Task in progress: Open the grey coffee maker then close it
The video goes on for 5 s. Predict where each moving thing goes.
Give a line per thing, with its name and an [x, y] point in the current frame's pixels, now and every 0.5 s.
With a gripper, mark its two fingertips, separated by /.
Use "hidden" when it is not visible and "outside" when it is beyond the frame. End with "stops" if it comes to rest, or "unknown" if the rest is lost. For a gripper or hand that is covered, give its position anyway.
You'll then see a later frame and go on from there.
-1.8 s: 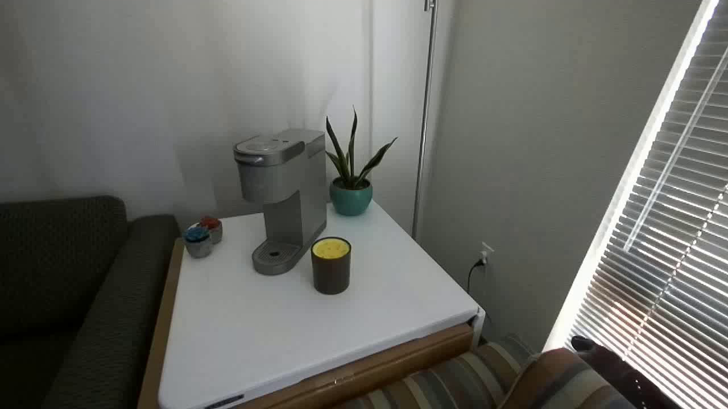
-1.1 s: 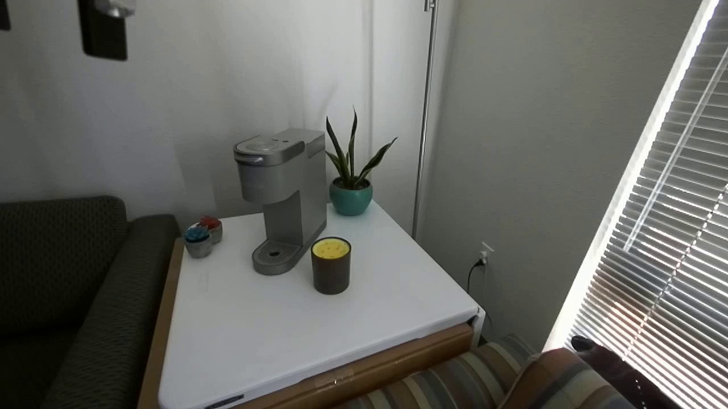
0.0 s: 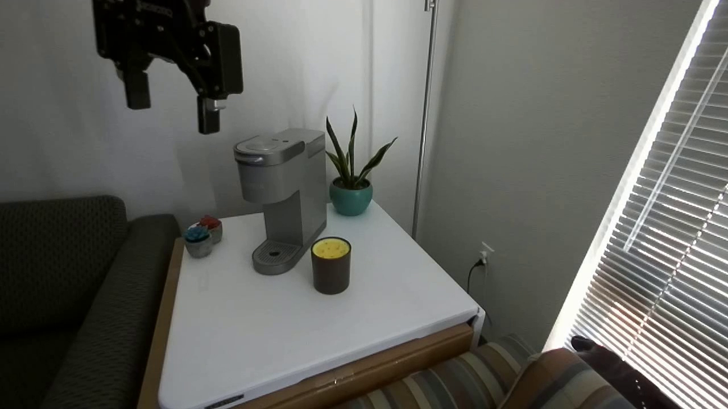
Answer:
gripper: [211, 132]/[143, 111] [250, 134]/[201, 120] [245, 148]/[216, 133] [228, 171]/[211, 149] [241, 171]/[243, 147] [246, 201]/[258, 175] [259, 192]/[265, 166] [260, 178]/[262, 168] [254, 163]/[254, 163] [249, 170]/[249, 169] [242, 164]/[242, 164]

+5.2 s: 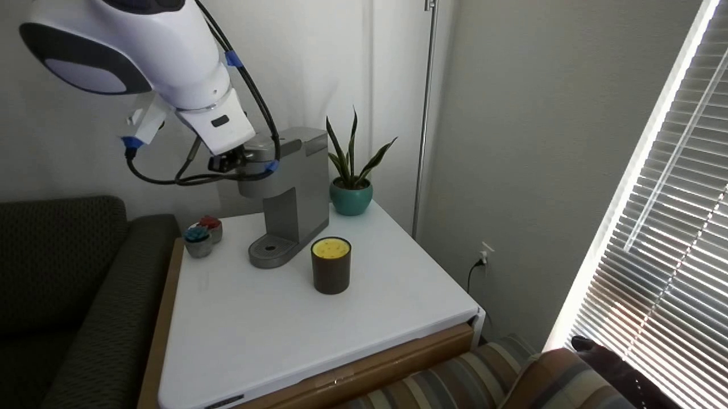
gripper: [242, 165]/[242, 164] [243, 164]/[243, 164] [250, 163]/[250, 163] [257, 147]/[257, 147] [260, 133]/[260, 132] [269, 127]/[269, 127] [267, 159]/[267, 158] [251, 145]/[251, 144] [250, 145]/[250, 144] [253, 135]/[253, 134] [260, 119]/[260, 119]

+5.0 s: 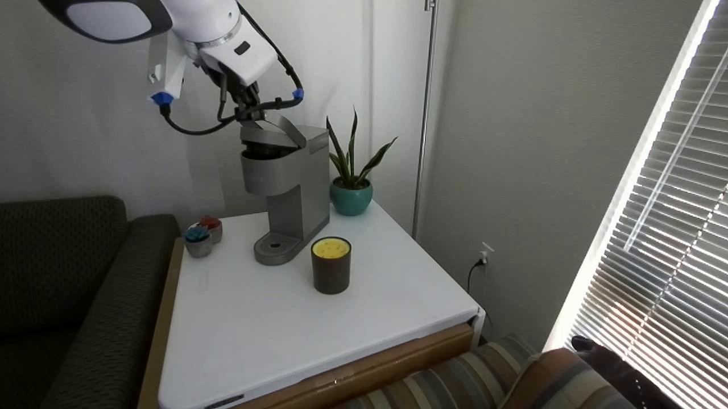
gripper: [260, 119]/[260, 119] [270, 99]/[270, 98] [281, 99]/[281, 99] [298, 125]/[298, 125] [262, 129]/[262, 128] [257, 123]/[257, 123] [261, 113]/[261, 112] [264, 98]/[264, 98] [268, 90]/[268, 90] [272, 88]/[271, 88] [274, 87]/[273, 86]

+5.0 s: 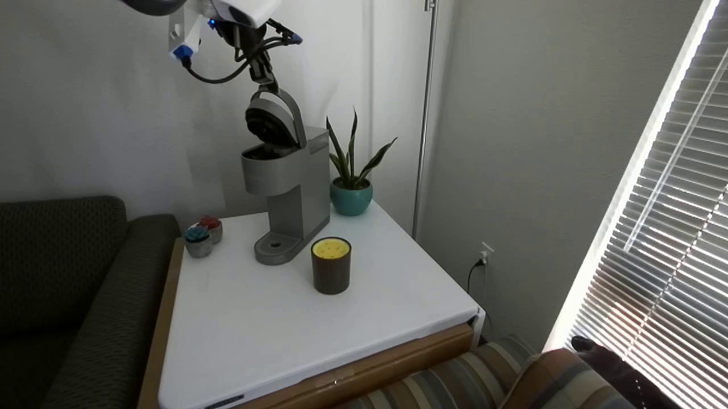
gripper: [274, 87]/[273, 86] [274, 86]/[274, 86] [275, 94]/[275, 94] [290, 108]/[290, 107] [305, 100]/[305, 100] [301, 89]/[301, 88] [288, 87]/[288, 86] [283, 89]/[283, 89] [278, 92]/[278, 92] [273, 99]/[273, 98] [270, 101]/[270, 101]

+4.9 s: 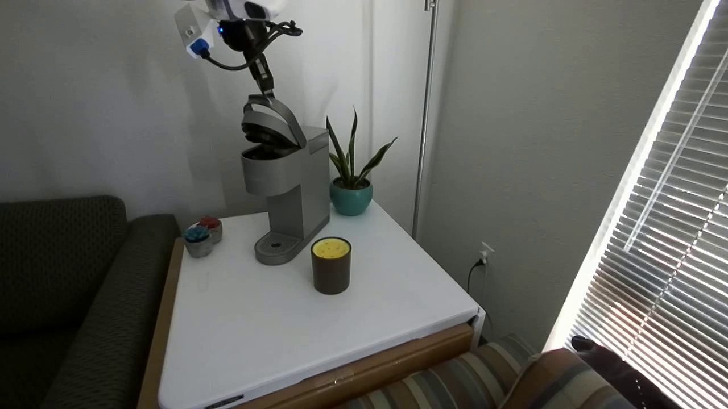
gripper: [271, 100]/[271, 100] [265, 116]/[265, 115] [257, 139]/[257, 139] [254, 137]/[253, 136] [262, 121]/[262, 121] [267, 106]/[267, 106] [262, 109]/[262, 109] [255, 126]/[255, 126] [253, 128]/[253, 128] [249, 136]/[249, 136] [244, 149]/[244, 149]

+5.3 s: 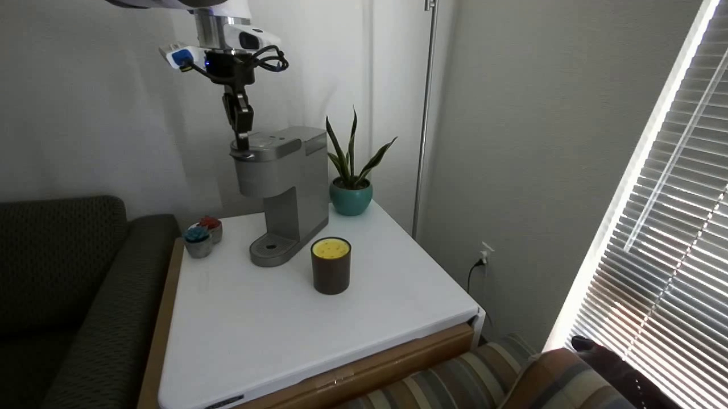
gripper: [245, 149]/[244, 149] [245, 148]/[245, 148] [248, 145]/[248, 144] [249, 142]/[249, 142] [246, 140]/[246, 140] [239, 154]/[238, 154] [234, 160]/[234, 160] [235, 154]/[235, 154] [238, 153]/[238, 153] [240, 154]/[240, 153] [245, 148]/[245, 148]

